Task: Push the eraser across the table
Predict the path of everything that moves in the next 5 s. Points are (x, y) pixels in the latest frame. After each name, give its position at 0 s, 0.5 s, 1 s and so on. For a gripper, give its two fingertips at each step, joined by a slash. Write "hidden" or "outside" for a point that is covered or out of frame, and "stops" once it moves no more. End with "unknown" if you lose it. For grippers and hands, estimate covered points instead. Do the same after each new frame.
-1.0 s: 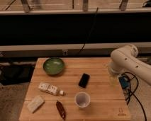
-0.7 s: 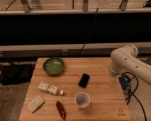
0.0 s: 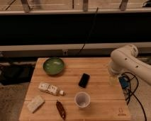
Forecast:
robot's right gripper: (111, 86)/(106, 70) (111, 86)/(106, 70) (108, 86)/(104, 71) (107, 86)/(102, 71) (106, 86)/(101, 71) (105, 86)/(100, 71) (104, 87)/(99, 72) (103, 87)/(99, 72) (103, 87)/(98, 72) (102, 87)/(98, 74) (101, 86)/(97, 75)

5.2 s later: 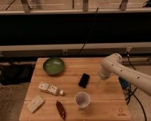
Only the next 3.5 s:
black rectangular eraser: (84, 81) (84, 81) (84, 81) (84, 81) (81, 80) (75, 80) (71, 79) (67, 79)
robot's right gripper: (100, 85)/(98, 77) (98, 82)/(98, 81) (94, 81)/(94, 80) (90, 81)/(89, 80) (86, 81)/(85, 80) (80, 81)/(80, 80) (75, 82)/(74, 81) (72, 82)/(71, 81)

